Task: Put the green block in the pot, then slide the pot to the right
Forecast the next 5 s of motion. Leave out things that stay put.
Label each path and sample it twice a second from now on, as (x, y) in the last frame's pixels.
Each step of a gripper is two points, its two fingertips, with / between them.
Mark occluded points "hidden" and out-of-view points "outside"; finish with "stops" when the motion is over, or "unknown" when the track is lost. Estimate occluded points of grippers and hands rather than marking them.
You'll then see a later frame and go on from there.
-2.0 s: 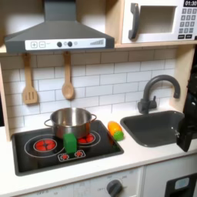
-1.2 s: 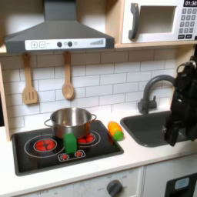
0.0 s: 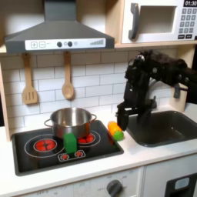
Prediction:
gripper: (123, 128)/(138, 124) (103, 125)/(118, 121) (89, 124)/(104, 120) (76, 124)/(91, 121) (64, 127)/(80, 123) (60, 131)/(77, 128) (59, 135)/(75, 133) (58, 141)/(74, 138) (59, 143)/(75, 140) (60, 149)/(76, 146) (61, 150)/(76, 147)

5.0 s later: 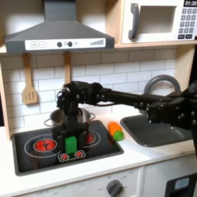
green block: (70, 143) (74, 144) (79, 140) (83, 130) (82, 118) (78, 116) (75, 114) (75, 113) (75, 113) (69, 120) (69, 123)
gripper: (61, 150)/(76, 147) (66, 150)/(75, 148) (72, 145)/(80, 143) (76, 135)/(85, 134) (74, 122)/(82, 121) (70, 118)/(78, 116) (68, 117)/(76, 116) (66, 116)/(73, 114) (68, 115)/(75, 114) (65, 116)/(76, 114) (64, 117)/(79, 115)

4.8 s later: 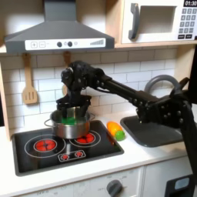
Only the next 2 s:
green block: (69, 123) (68, 123) (69, 123) (76, 123) (83, 123)
steel pot: (70, 123) (70, 123) (70, 123) (77, 123) (84, 123)
gripper: (64, 117)/(79, 114) (65, 119)/(80, 117) (68, 123)/(83, 121) (75, 126)/(90, 124) (81, 126)/(96, 123)

